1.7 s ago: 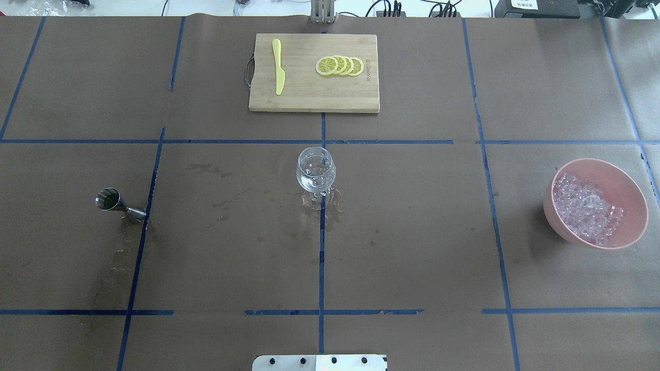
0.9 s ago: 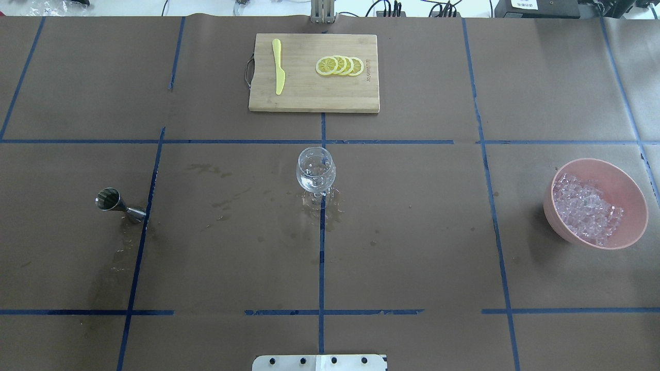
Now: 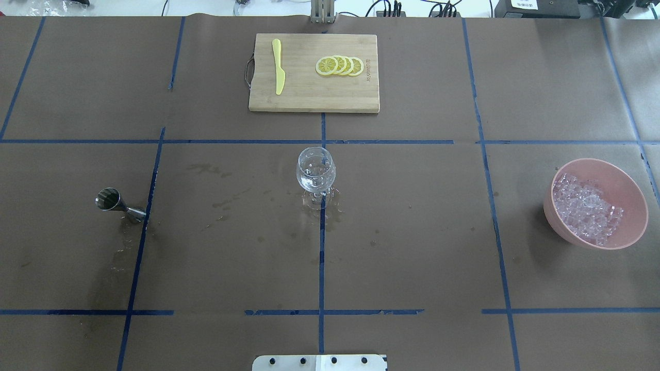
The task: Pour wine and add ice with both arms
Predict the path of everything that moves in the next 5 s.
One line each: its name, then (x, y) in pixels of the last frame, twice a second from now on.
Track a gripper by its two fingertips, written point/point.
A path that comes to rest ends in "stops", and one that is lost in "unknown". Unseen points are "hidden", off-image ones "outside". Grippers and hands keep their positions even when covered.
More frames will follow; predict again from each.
robot's left gripper: outside outside outside outside outside/(36, 117) (60, 133)/(100, 149) (81, 174)/(122, 182) (90, 191)/(131, 198) (98, 200)/(137, 206) (113, 206)/(148, 210) (119, 201)/(138, 203)

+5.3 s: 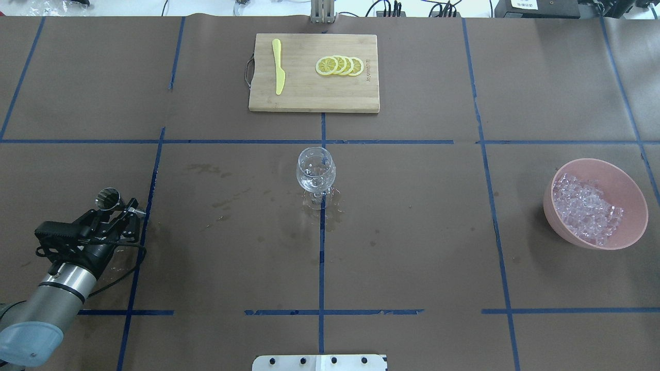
steel jigger: (120, 205) (117, 202) (122, 196) (144, 186) (186, 176) (240, 166) (273, 163) (282, 160) (281, 154) (280, 150) (279, 146)
robot's left gripper: (118, 200)/(134, 201) (120, 200)/(129, 201) (124, 196)/(133, 197) (142, 185)/(151, 188) (193, 168)/(202, 173) (240, 160)/(249, 166) (265, 159)/(274, 165) (270, 153)/(277, 161) (272, 140)/(278, 148) (277, 134)/(282, 142) (277, 133)/(281, 141)

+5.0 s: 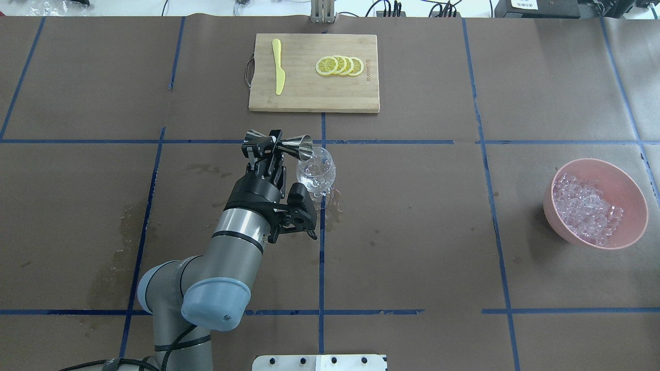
steel jigger: (278, 145) (278, 142) (277, 138) (277, 134) (271, 128) (231, 139) (166, 159) (112, 172) (106, 173) (102, 179) (98, 185)
robot's left gripper: (277, 133)/(280, 141) (277, 129)/(279, 137) (278, 125)/(279, 133) (280, 122)/(280, 130) (274, 112)/(276, 120) (236, 122)/(239, 130) (163, 146)/(169, 154) (117, 160)/(127, 168) (118, 167)/(127, 173) (115, 177)/(124, 182) (107, 182)/(116, 186)

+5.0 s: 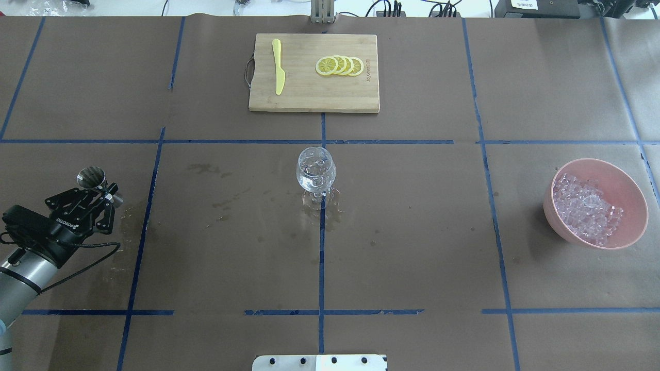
steel jigger: (98, 185) (104, 193) (110, 201) (118, 207) (122, 209) stops
robot's left gripper: (107, 182)/(116, 186) (110, 188)/(119, 192) (120, 199)/(128, 201) (127, 204)/(135, 206) (129, 205)/(137, 207) (127, 205)/(135, 208) (127, 205)/(135, 208) (125, 204)/(137, 208) (112, 199)/(136, 206) (94, 193)/(132, 201) (94, 181)/(133, 191)

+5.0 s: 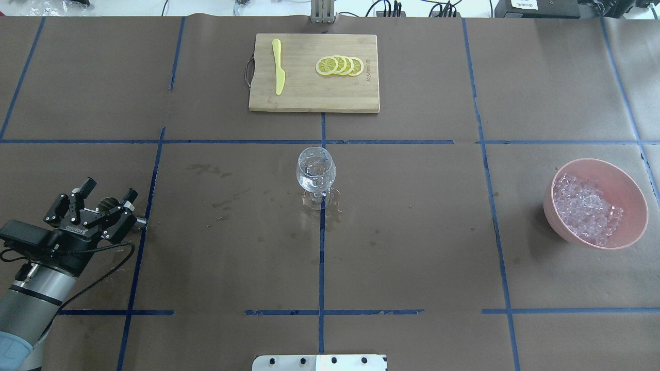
robot's left gripper: (94, 179)/(133, 190) (87, 143)/(125, 159) (55, 105)/(94, 127) outside/(16, 89) outside outside outside outside outside outside outside
robot's right gripper: outside outside outside outside outside outside outside outside (651, 149)/outside (595, 175)/(632, 175) (582, 195)/(611, 197)

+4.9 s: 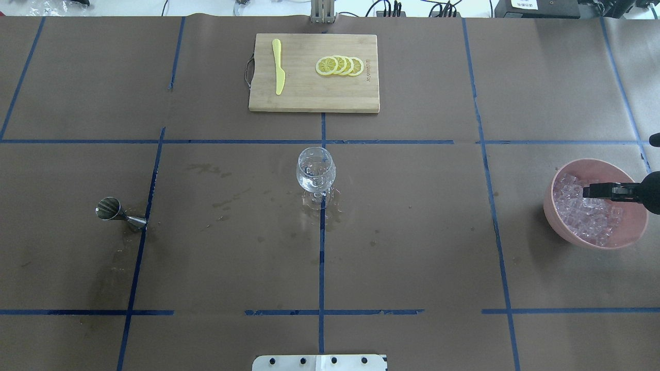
clear ice cube: (583, 200) (583, 200) (583, 200) (581, 197) (579, 194) (538, 169) (466, 153) (391, 156) hidden hidden hidden
robot's right gripper: (585, 192)/(614, 194) (579, 199)/(607, 201) (581, 200)/(606, 202) (586, 200)/(597, 200) (580, 194)/(590, 194) (543, 170)/(552, 168) (474, 139)/(484, 138) (392, 147)/(403, 146) (322, 159)/(334, 159) (306, 169)/(318, 168) (308, 164)/(320, 164)

